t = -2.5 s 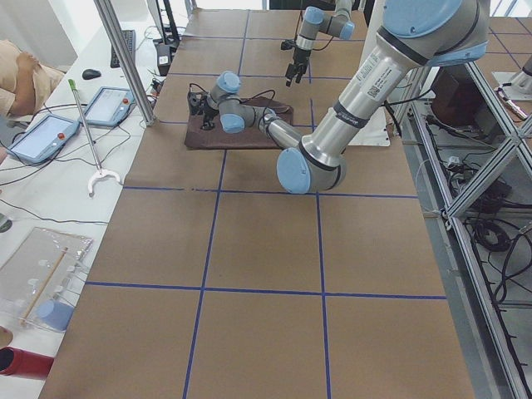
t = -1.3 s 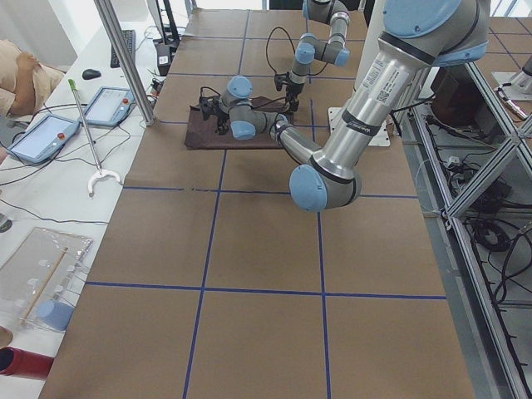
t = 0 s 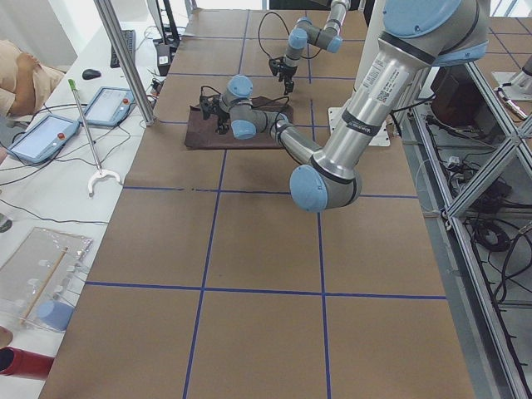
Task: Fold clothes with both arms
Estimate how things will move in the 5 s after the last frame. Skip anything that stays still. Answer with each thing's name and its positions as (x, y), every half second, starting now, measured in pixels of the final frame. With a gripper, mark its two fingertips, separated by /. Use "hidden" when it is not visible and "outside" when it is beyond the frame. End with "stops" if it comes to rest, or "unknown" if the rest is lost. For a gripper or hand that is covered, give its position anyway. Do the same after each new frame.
robot's right gripper: (286, 94)/(281, 82) (279, 101)/(274, 89) (280, 109)/(275, 96) (285, 112)/(280, 100) (282, 107)/(278, 95) (283, 93)/(278, 81) (283, 93)/(280, 81) (285, 103)/(291, 94) (281, 108)/(289, 103) stops

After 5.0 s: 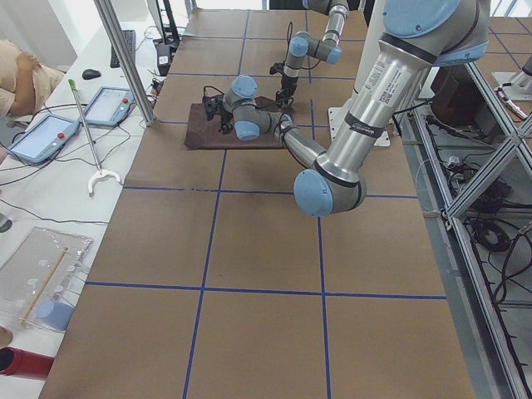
dark brown shirt: (239, 123) (239, 123) (239, 123) (240, 123) (241, 123) (241, 123) (241, 123) (241, 123) (247, 122) (253, 120) (256, 119)
robot's left gripper: (220, 130)/(216, 112) (220, 130)/(216, 112) (229, 129)/(224, 110) (268, 132)/(261, 114) (287, 142)/(279, 127) (291, 147)/(284, 133) (294, 148)/(287, 137) (294, 147)/(290, 140) (292, 142)/(291, 141) (296, 129)/(296, 128) (304, 105)/(304, 105)
robot's right gripper: (280, 107)/(286, 103) (283, 106)/(283, 106) (282, 105)/(283, 105) (283, 102)/(283, 101) (283, 101)/(283, 100) (283, 100)/(284, 100) (283, 100)/(284, 100) (283, 100)/(284, 100) (283, 101)/(284, 100) (288, 95)/(288, 95) (291, 79)/(291, 79)

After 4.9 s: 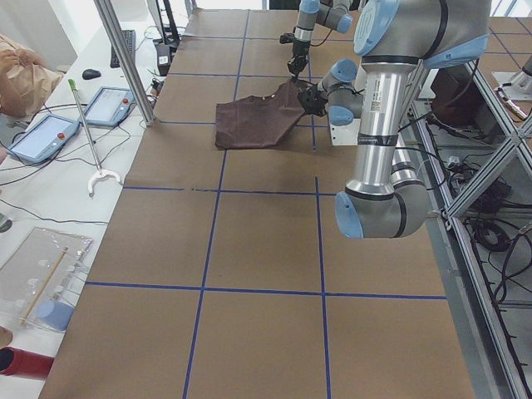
dark brown shirt: (258, 119) (250, 119) (246, 120) (242, 121) (236, 125) stops
robot's left gripper: (306, 110)/(306, 110) (277, 101)/(277, 100) (253, 110)/(253, 110) (230, 124)/(229, 124) (201, 133)/(201, 125) (218, 135)/(216, 118) (247, 132)/(246, 129) (253, 142)/(253, 142) (255, 148)/(255, 147) (257, 153)/(257, 152) (252, 166)/(252, 166)
robot's right gripper: (293, 81)/(294, 81) (268, 76)/(269, 76) (250, 80)/(251, 80) (233, 91)/(234, 91) (205, 93)/(211, 92) (208, 84)/(221, 81) (216, 79)/(228, 77) (217, 77)/(230, 76) (218, 78)/(230, 76) (220, 78)/(232, 76) (233, 69)/(243, 65)

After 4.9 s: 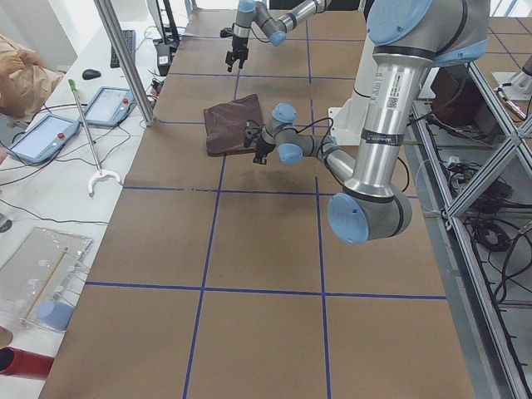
robot's left gripper: (255, 161)/(255, 161) (238, 182)/(238, 182) (215, 203)/(216, 202) (228, 230)/(236, 209) (236, 243)/(242, 217) (232, 266)/(241, 239) (231, 274)/(239, 247) (228, 274)/(236, 246) (226, 256)/(237, 230) (227, 260)/(238, 233) (232, 266)/(241, 239)
robot's right gripper: (230, 72)/(240, 69) (243, 48)/(248, 43) (249, 22)/(251, 15) (261, 17)/(261, 10) (265, 16)/(264, 10) (264, 14)/(263, 7) (263, 14)/(263, 7) (264, 13)/(263, 6) (264, 9)/(264, 3) stops

